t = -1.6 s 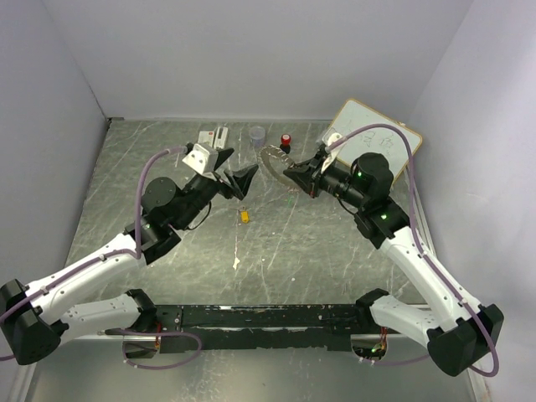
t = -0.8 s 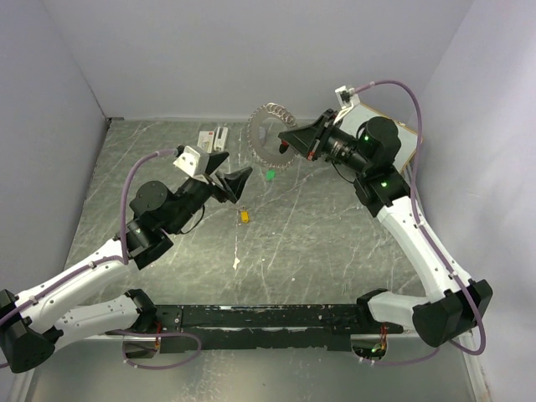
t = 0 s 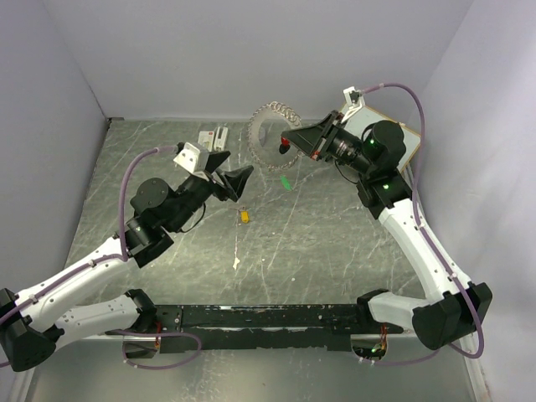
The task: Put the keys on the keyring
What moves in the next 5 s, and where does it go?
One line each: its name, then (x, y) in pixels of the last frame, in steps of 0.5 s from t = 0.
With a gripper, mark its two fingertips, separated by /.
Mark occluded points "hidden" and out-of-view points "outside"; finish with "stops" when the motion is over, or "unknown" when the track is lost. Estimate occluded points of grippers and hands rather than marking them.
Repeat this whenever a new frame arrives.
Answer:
metal disc with keyrings: (276, 137) (274, 147) (274, 155) (278, 160) (281, 165) (286, 170) (281, 172) (274, 181) (271, 184) (274, 180) (275, 174)
key with green tag: (285, 182) (277, 189) (274, 195) (278, 197) (283, 200) (292, 205) (290, 204) (280, 214) (277, 217) (278, 215) (278, 213)
robot's left gripper: (230, 152)/(252, 166) (230, 146)/(254, 161) (225, 122)/(247, 139) (237, 129)/(252, 150) (241, 133)/(253, 154) (239, 143)/(251, 160) (244, 147)/(253, 162) (268, 156)/(275, 171) (274, 158)/(280, 171) (278, 155)/(283, 169) (281, 162)/(283, 179)
robot's right gripper: (284, 132)/(285, 132) (284, 134)/(285, 134) (281, 154)/(282, 153) (281, 157)/(281, 156) (284, 159)/(285, 157) (292, 168)/(293, 167) (287, 171)/(289, 169) (271, 183)/(273, 182) (271, 180)/(273, 179) (271, 176)/(272, 175) (274, 171)/(276, 170)

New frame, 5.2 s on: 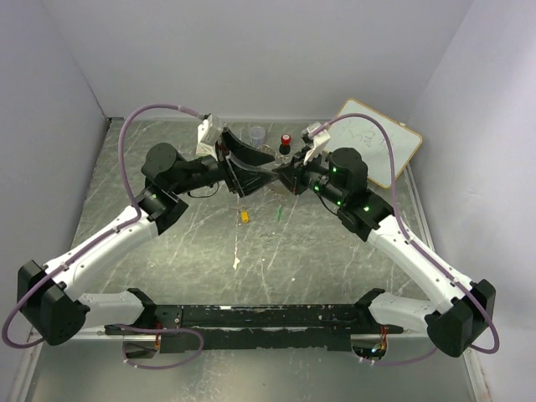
metal disc with keyrings: (276, 171) (274, 171) (271, 172) (270, 172) (270, 172) (272, 171) (280, 162) (286, 155) (287, 150) stops
key with green tag: (279, 211) (280, 209) (279, 204) (274, 200) (272, 201) (273, 203) (284, 202) (285, 196) (282, 191) (278, 186) (288, 190)
robot's left gripper: (274, 158)/(279, 175) (263, 155)/(273, 169) (255, 151)/(265, 161) (235, 148)/(253, 164) (231, 149)/(248, 167) (234, 150)/(248, 165) (220, 157)/(235, 166) (214, 161)/(236, 173) stops
robot's right gripper: (274, 169)/(276, 168) (271, 169)/(273, 167) (269, 170)/(271, 168) (269, 171)/(270, 169) (269, 171)/(270, 170) (270, 171)/(272, 169) (282, 156)/(284, 155) (290, 150)/(292, 149) (292, 148)/(294, 148) (291, 140)/(293, 140) (292, 136)/(294, 137)

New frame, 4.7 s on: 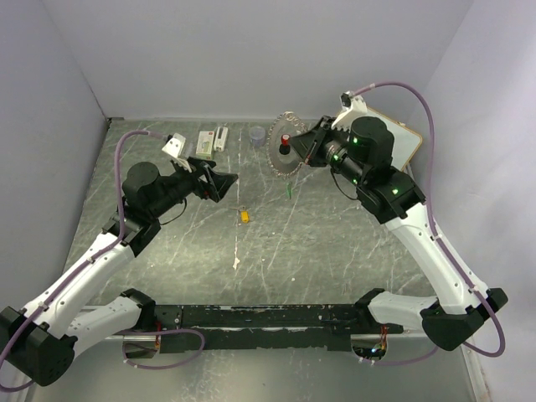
metal disc with keyrings: (287, 145) (288, 147) (288, 149) (289, 158) (291, 162) (292, 162) (293, 162) (295, 164) stops
key with green tag: (290, 189) (286, 190) (283, 191) (282, 197) (284, 200) (288, 201) (291, 202) (290, 204) (292, 207) stops
robot's left gripper: (214, 163)/(235, 174) (214, 163)/(235, 174) (217, 169)/(236, 178) (228, 204)/(247, 209) (232, 200)/(249, 205) (237, 198)/(251, 204) (237, 202)/(250, 208) (238, 206)/(248, 210) (243, 208)/(248, 210) (246, 208)/(246, 208) (246, 201)/(246, 201)
robot's right gripper: (291, 139)/(293, 139) (291, 136)/(293, 137) (292, 139)/(294, 140) (292, 153)/(294, 154) (295, 156)/(297, 156) (296, 157)/(298, 157) (297, 156)/(299, 156) (297, 158)/(299, 158) stops

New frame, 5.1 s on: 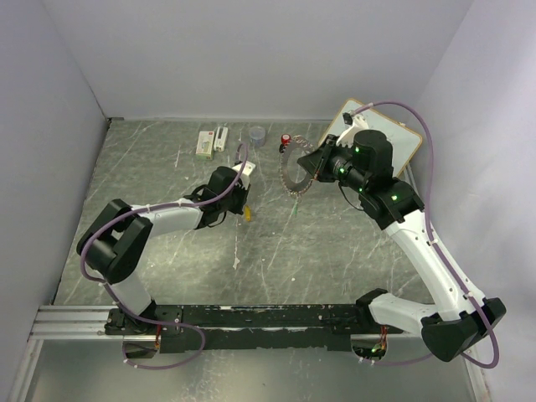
metal disc with keyrings: (298, 166) (297, 166) (297, 166) (298, 167) (299, 168) (300, 168) (301, 169) (301, 188) (299, 206) (298, 214) (296, 214)
key with yellow tag: (246, 213) (241, 215) (242, 217) (244, 218) (245, 219) (245, 219) (243, 217) (245, 193) (250, 176) (253, 170) (257, 174)
key with green tag: (296, 208) (298, 204) (297, 204) (296, 205) (298, 206) (299, 206) (297, 206) (302, 227) (304, 245) (304, 251) (297, 249)
robot's left gripper: (246, 201)/(246, 201) (246, 195)/(246, 195) (239, 198)/(250, 203) (233, 207)/(245, 210) (234, 208)/(242, 210) (235, 209)/(241, 210) (238, 210)/(238, 210) (240, 192)/(240, 192) (254, 166)/(254, 166) (251, 158)/(251, 158) (257, 165)/(257, 165)
robot's right gripper: (301, 160)/(303, 160) (301, 160)/(303, 160) (300, 161)/(302, 161) (301, 162)/(303, 162) (302, 162)/(304, 162) (302, 162)/(304, 162) (302, 163)/(304, 163) (304, 181)/(306, 181) (302, 200)/(304, 200) (299, 208)/(301, 208) (296, 208)/(298, 208)

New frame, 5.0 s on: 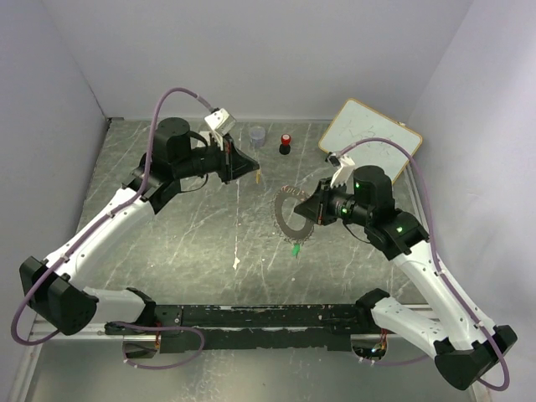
key with yellow tag: (258, 174) (264, 185) (280, 204) (283, 203) (287, 202) (290, 201) (293, 200) stops
robot's left gripper: (258, 165)/(258, 165) (265, 178)/(265, 178) (282, 197)/(282, 197) (286, 198)/(286, 198) (290, 195)/(290, 195) (293, 194)/(293, 194) (296, 194)/(296, 194) stops

